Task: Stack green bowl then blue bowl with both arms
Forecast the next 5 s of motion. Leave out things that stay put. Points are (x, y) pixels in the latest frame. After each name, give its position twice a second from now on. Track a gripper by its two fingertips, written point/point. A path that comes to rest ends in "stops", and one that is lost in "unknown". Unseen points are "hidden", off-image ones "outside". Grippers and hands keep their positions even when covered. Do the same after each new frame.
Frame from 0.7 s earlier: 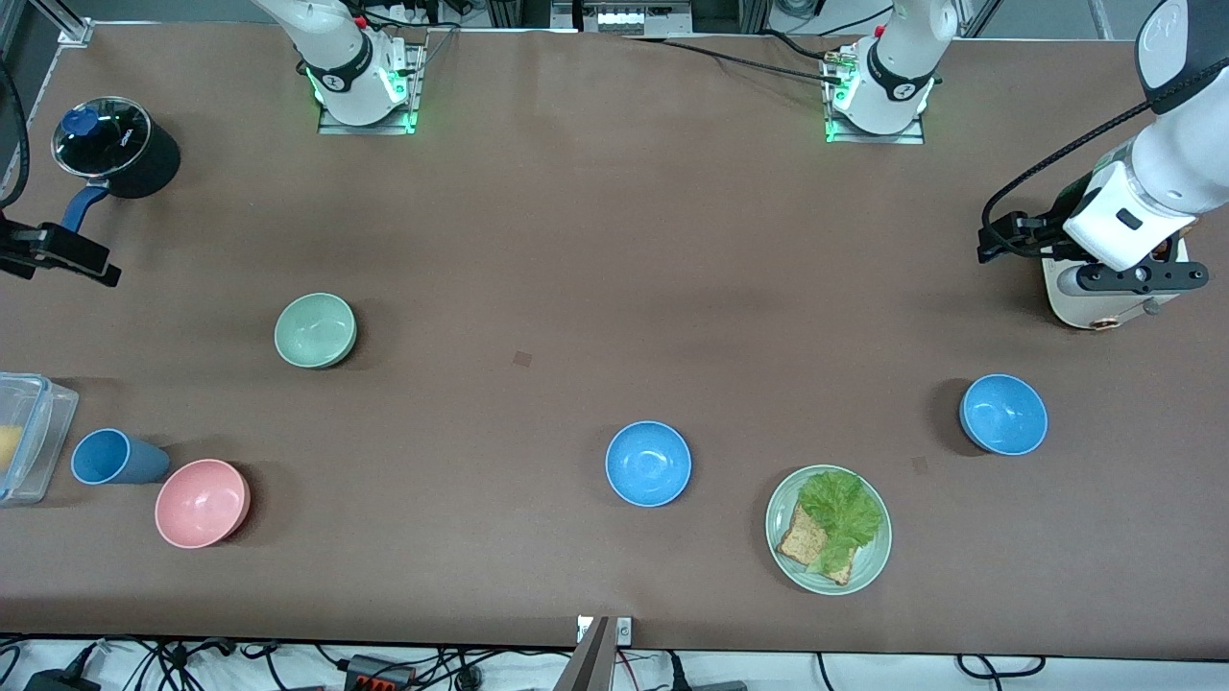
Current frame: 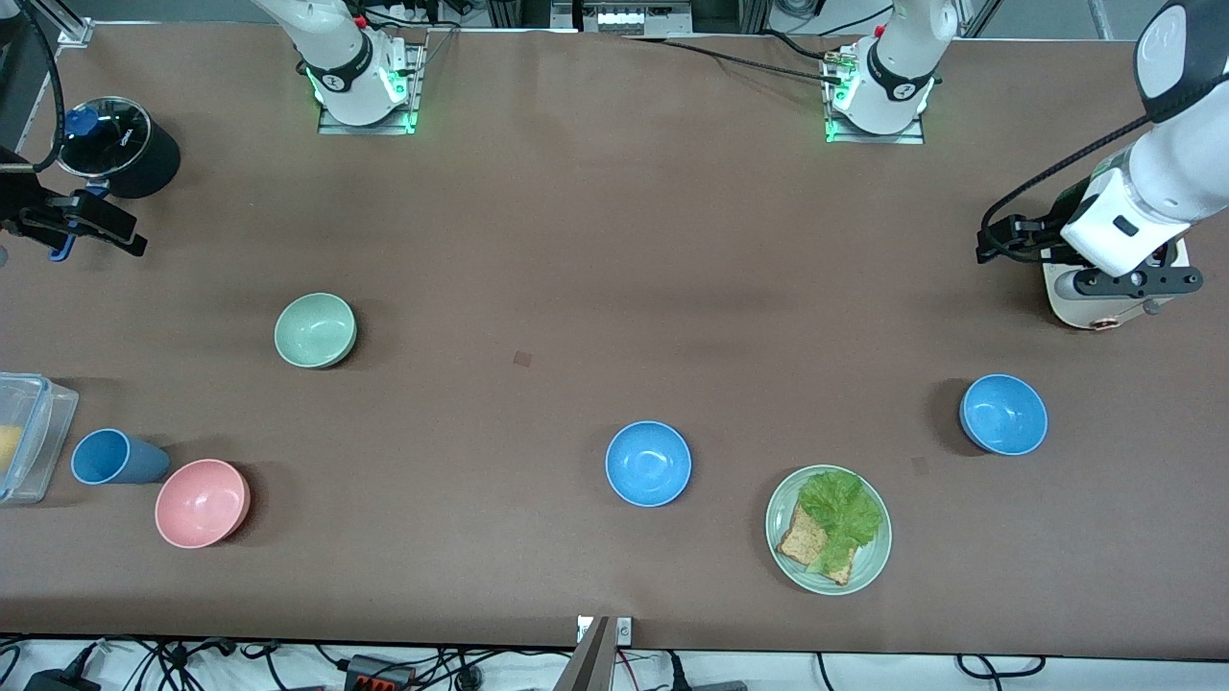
green bowl: (315, 330) (315, 330) (315, 330) (315, 330) (317, 328) (339, 324) (435, 315) (580, 296) (632, 289) stops
blue bowl: (1002, 415) (1002, 415) (1002, 415) (1002, 415) (1002, 415) (1001, 406) (995, 388) (984, 369) (944, 336) (863, 312) (781, 287)
robot's left gripper: (981, 257)/(1049, 255) (975, 278)/(1039, 276) (1018, 361)/(1073, 363) (1016, 395)/(1070, 400) (1020, 403)/(1055, 407) (1023, 406)/(1041, 409) (1033, 408)/(1035, 409) (1027, 381)/(1029, 381) (986, 338)/(988, 339) (929, 301)/(931, 301) (840, 288)/(842, 288)
robot's right gripper: (66, 243)/(139, 249) (109, 266)/(177, 272) (190, 320)/(248, 325) (244, 335)/(295, 339) (268, 324)/(300, 327) (290, 322)/(293, 322) (386, 324)/(389, 323) (546, 296)/(548, 296) (599, 286)/(601, 286) (589, 291)/(607, 291) (498, 319)/(556, 321)

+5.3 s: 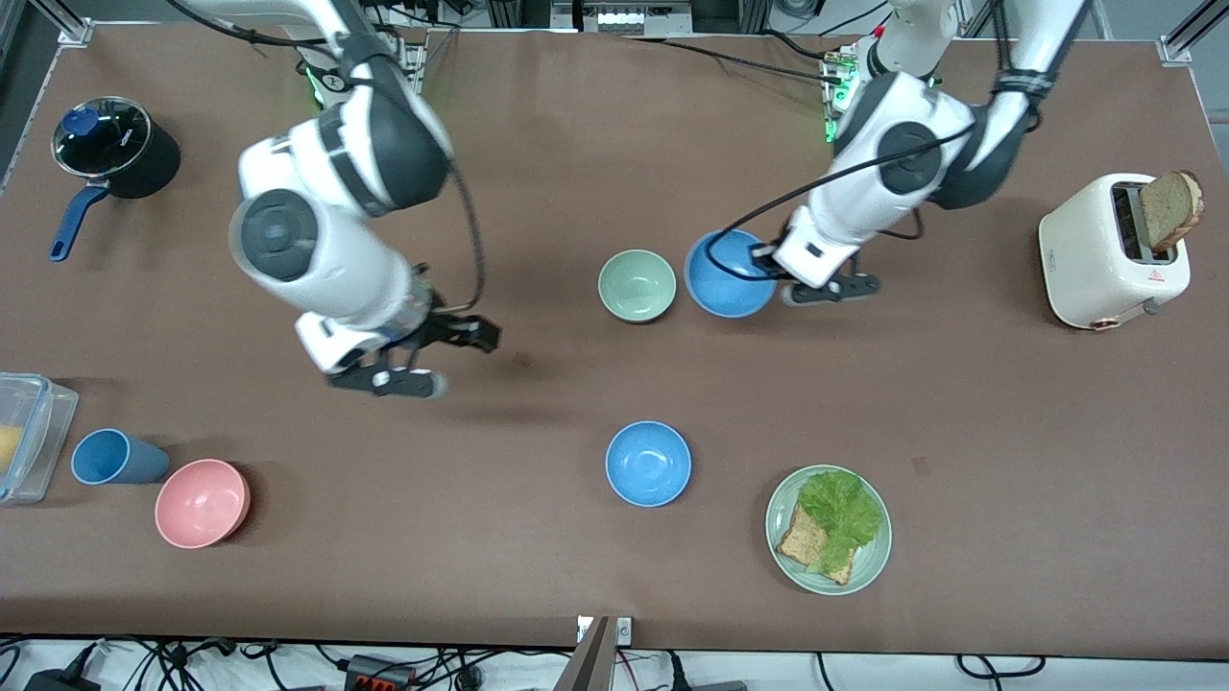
blue bowl: (732, 273) (670, 263) (642, 267) (635, 271) (635, 275) stops
robot's left gripper: (765, 269)/(768, 269) (689, 252)/(691, 252) (679, 264)/(681, 264) (672, 274)/(675, 274) (661, 272)/(679, 272) (716, 312)/(743, 309) (846, 344)/(890, 347) (944, 321)/(1007, 321) (1038, 295)/(1103, 283) (1033, 290)/(1097, 279) (1025, 287)/(1090, 277)
robot's right gripper: (422, 341)/(483, 348) (305, 361)/(365, 377) (168, 353)/(229, 370) (36, 310)/(110, 320) (24, 280)/(105, 288) (51, 262)/(128, 268) (54, 246)/(131, 251) stops

